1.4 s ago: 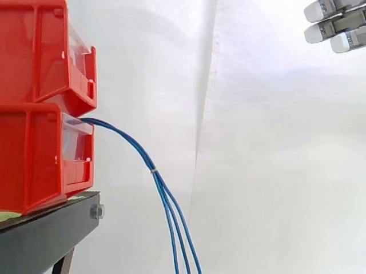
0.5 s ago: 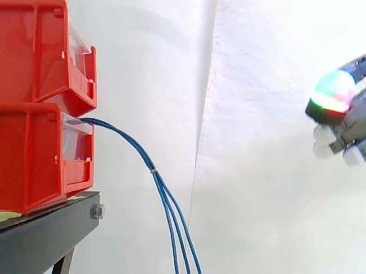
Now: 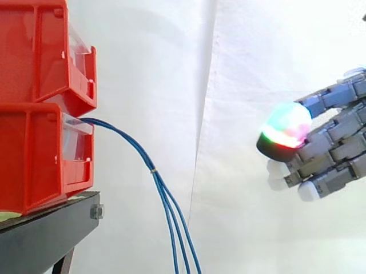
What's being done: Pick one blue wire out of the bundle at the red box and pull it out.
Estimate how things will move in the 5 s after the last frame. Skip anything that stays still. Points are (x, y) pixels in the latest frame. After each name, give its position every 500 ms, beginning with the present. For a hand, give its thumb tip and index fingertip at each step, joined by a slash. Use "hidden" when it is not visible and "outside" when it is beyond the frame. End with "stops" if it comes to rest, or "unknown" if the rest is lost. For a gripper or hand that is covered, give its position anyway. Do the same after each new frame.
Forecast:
blue wire: (157, 174) (157, 174) (157, 174) (157, 174) (158, 173) (160, 172) (170, 170) (166, 172) (163, 173) stops
blue wire: (157, 176) (157, 176) (157, 176) (157, 176) (157, 175) (159, 173) (167, 171) (165, 173) (162, 174) stops
blue wire: (155, 178) (155, 178) (155, 178) (155, 177) (156, 176) (158, 175) (165, 171) (163, 173) (160, 175) stops
five-fingered robot hand: (365, 49)/(280, 129) (316, 102)/(237, 170) (266, 155)/(193, 211) (221, 191)/(156, 237) (199, 168)/(145, 207) (189, 172)/(140, 207) (176, 157)/(138, 184) (174, 159)/(137, 187) (174, 166)/(140, 196) (174, 181)/(140, 203) (178, 182)/(141, 200)

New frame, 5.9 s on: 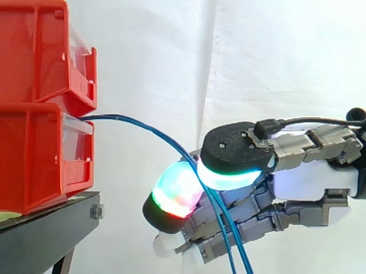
blue wire: (191, 162) (216, 154) (228, 151) (227, 151) (229, 150) (225, 151) (228, 152) (231, 152) (233, 152) (234, 154) (236, 157)
blue wire: (190, 161) (215, 154) (227, 151) (227, 151) (228, 149) (224, 151) (227, 151) (230, 151) (232, 152) (234, 153) (237, 155)
blue wire: (188, 161) (213, 152) (225, 152) (225, 152) (226, 150) (222, 152) (226, 152) (229, 152) (230, 152) (231, 155) (232, 161)
five-fingered robot hand: (213, 172)/(174, 195) (244, 166)/(209, 192) (253, 156)/(229, 190) (264, 164)/(230, 191) (251, 139)/(232, 188) (253, 158)/(232, 194) (258, 158)/(232, 191) (263, 158)/(233, 188) (256, 151)/(234, 186) (253, 151)/(234, 186) (259, 160)/(231, 190)

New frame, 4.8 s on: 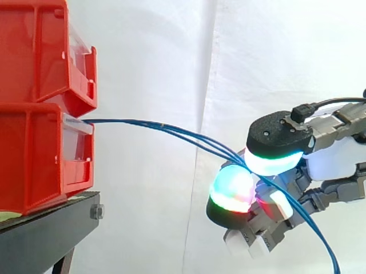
blue wire: (234, 156) (237, 157) (241, 157) (246, 153) (251, 147) (243, 137) (243, 137) (244, 137) (245, 137) stops
blue wire: (236, 155) (238, 155) (241, 155) (246, 152) (253, 148) (249, 141) (249, 140) (245, 137) (212, 148) (167, 169) (165, 170)
blue wire: (232, 160) (234, 162) (236, 163) (241, 162) (212, 167) (144, 179) (151, 177) (151, 177) stops
five-fingered robot hand: (260, 160)/(232, 190) (259, 160)/(231, 191) (258, 160)/(232, 189) (261, 156)/(234, 176) (284, 138)/(235, 166) (262, 121)/(236, 159) (257, 126)/(236, 158) (253, 121)/(237, 158) (264, 133)/(237, 158) (270, 130)/(237, 158) (254, 112)/(238, 155)

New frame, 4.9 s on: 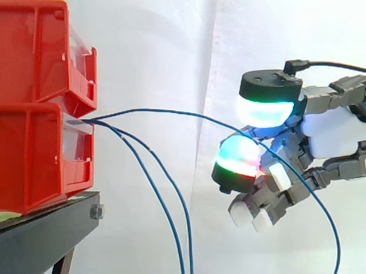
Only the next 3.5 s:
blue wire: (246, 135) (247, 133) (242, 134) (232, 134) (237, 133) (246, 133) (253, 131) (260, 129)
five-fingered robot hand: (253, 111)/(238, 156) (258, 117)/(240, 153) (255, 122)/(237, 155) (246, 124)/(231, 155) (243, 121)/(228, 150) (243, 117)/(227, 146) (249, 115)/(232, 144) (255, 112)/(238, 141)

